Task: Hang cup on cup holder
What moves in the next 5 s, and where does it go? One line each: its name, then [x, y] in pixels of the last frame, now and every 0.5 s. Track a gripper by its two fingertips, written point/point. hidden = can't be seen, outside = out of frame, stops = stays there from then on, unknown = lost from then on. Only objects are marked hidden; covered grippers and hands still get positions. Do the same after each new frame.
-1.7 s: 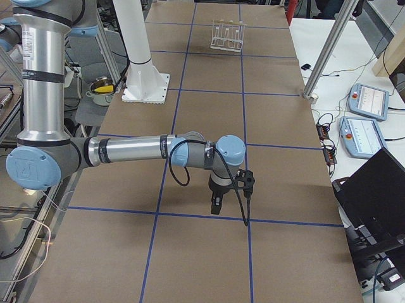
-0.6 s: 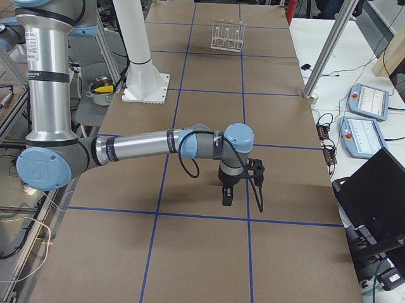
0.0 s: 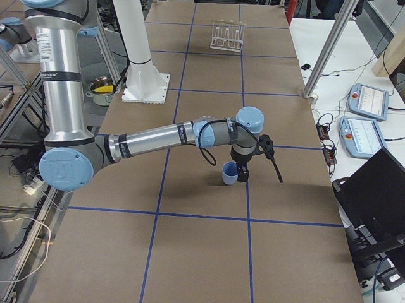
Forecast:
light blue cup: [230, 173] [230, 173] [230, 173] [230, 172] [230, 171] hidden hidden hidden hidden hidden [216, 38]
robot's left gripper: outside outside outside outside outside outside outside outside [248, 1]/outside [244, 8]/outside [232, 19]/[236, 3]
robot's right gripper: [235, 160]/[240, 180] [228, 161]/[235, 178] [231, 168]/[236, 185] [230, 170]/[236, 187] [232, 174]/[234, 179] [234, 159]/[235, 159] [242, 131]/[242, 132] [243, 102]/[244, 103] [230, 79]/[230, 80] [219, 63]/[219, 64] [218, 47]/[219, 47]

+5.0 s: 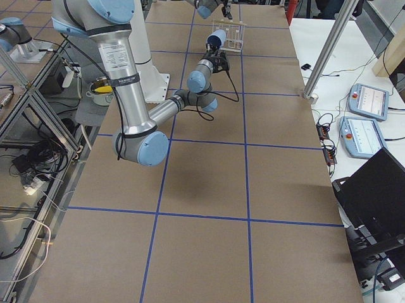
light blue cup: [216, 39] [216, 34] [215, 29] [214, 27] [213, 26] [211, 25] [218, 22] [225, 19] [229, 17] [231, 16] [234, 15]
robot's left gripper: [232, 18]/[237, 3] [226, 23]/[231, 8] [217, 30]/[223, 16] [215, 30]/[221, 16] [214, 31]/[220, 17] [211, 27]/[217, 16] [211, 26]/[216, 15] [220, 21]/[226, 9] [232, 22]/[235, 12] [233, 19]/[234, 15] [235, 12]/[234, 13]
robot's right gripper: [218, 47]/[219, 48] [217, 37]/[218, 38] [217, 36]/[217, 36] [216, 35]/[217, 36] [216, 36]/[216, 36] [215, 32]/[216, 35] [212, 24]/[216, 40] [217, 33]/[221, 50] [249, 52]/[254, 71] [267, 89]/[273, 105] [263, 124]/[269, 138]

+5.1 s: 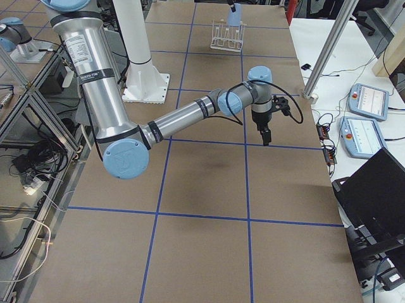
light blue cup: [234, 15] [238, 12] [241, 14] [242, 17] [242, 20] [241, 24] [239, 30] [237, 36] stops
robot's left gripper: [236, 10]/[235, 12] [240, 4]/[238, 9] [245, 8]/[243, 14] [246, 11]/[244, 17] [245, 14]/[243, 20] [243, 19]/[241, 25] [244, 21]/[241, 28] [245, 14]/[242, 21] outside/[244, 6] outside outside
robot's right gripper: [260, 130]/[266, 144] [252, 139]/[256, 155] [251, 141]/[254, 157] [249, 143]/[252, 158] [249, 144]/[252, 160] [249, 145]/[252, 161] [249, 145]/[252, 161] [248, 146]/[251, 163] [244, 155]/[246, 173] [235, 174]/[235, 194] [224, 190]/[221, 211]

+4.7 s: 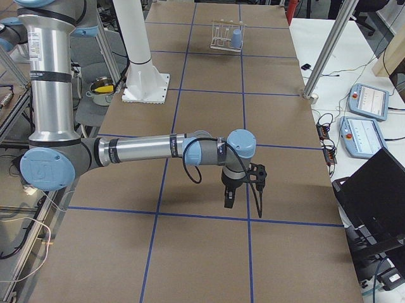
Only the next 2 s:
robot's right gripper: [229, 183]/[227, 204] [223, 191]/[220, 212] stops

